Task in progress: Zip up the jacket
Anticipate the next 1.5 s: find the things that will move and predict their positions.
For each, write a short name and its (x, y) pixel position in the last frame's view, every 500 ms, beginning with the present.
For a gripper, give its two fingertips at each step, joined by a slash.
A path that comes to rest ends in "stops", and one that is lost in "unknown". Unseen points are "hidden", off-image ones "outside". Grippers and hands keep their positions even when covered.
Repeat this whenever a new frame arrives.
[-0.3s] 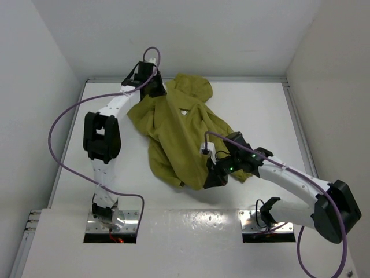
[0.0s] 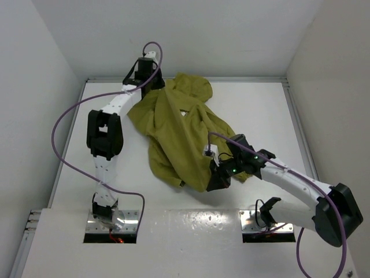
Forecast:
olive green hooded jacket: (185, 133) (187, 142) stops
robot's left gripper: (162, 82)/(162, 82) (140, 48)/(140, 48) (150, 79)/(161, 82) (138, 110)/(155, 119)
robot's right gripper: (207, 190)/(207, 190) (214, 204)/(214, 204) (206, 180)/(213, 174) (219, 150)/(231, 149)

